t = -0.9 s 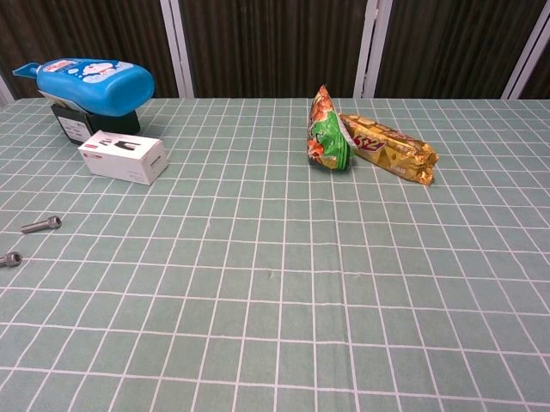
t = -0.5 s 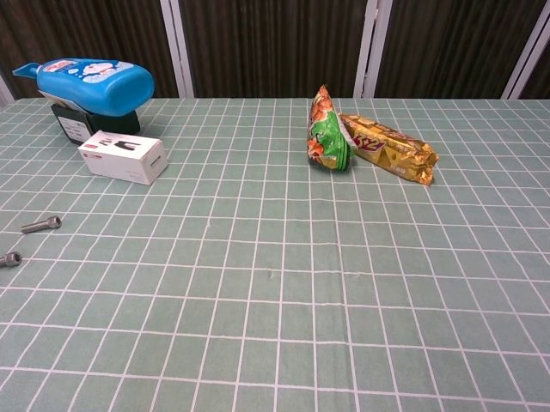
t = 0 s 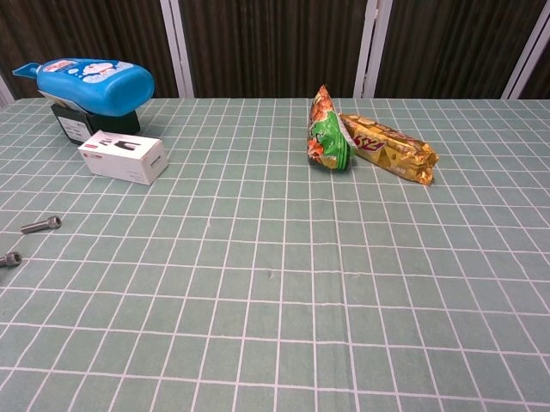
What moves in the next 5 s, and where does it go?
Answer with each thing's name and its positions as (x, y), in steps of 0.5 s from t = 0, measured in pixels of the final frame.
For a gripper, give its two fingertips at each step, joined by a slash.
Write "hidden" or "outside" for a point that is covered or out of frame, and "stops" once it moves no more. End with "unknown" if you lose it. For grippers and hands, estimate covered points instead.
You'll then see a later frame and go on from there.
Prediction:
silver socket-head bolt: (3, 261) (3, 261) (3, 261) (5, 260) (12, 254) (25, 250) stops
black two-finger gripper: outside outside outside outside outside (17, 238)/(14, 249) (23, 237)/(17, 250) (17, 212)/(6, 230) (16, 200)/(7, 217) (26, 203)/(20, 219) (36, 211)/(30, 227)

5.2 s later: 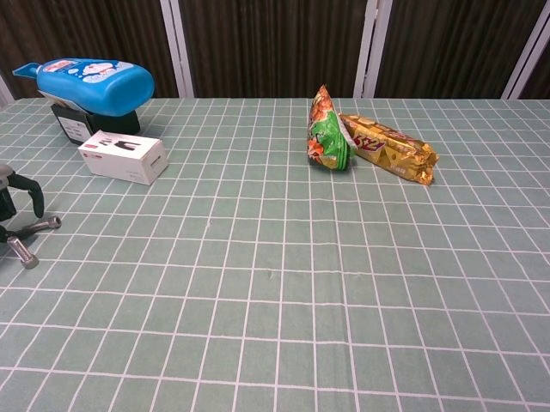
silver socket-head bolt: (41, 225) (41, 225) (41, 225) (38, 220) (33, 217) (6, 197) (34, 202) (47, 201) (50, 204) stops
black two-finger gripper: (40, 215)/(34, 230) (38, 220)/(35, 235) (34, 221)/(33, 232) (31, 215)/(28, 225) (26, 210)/(24, 220) (0, 190)/(0, 198) (30, 194)/(24, 201) (45, 193)/(37, 200) (49, 196)/(41, 202) (64, 190)/(34, 204) (84, 174)/(24, 202)

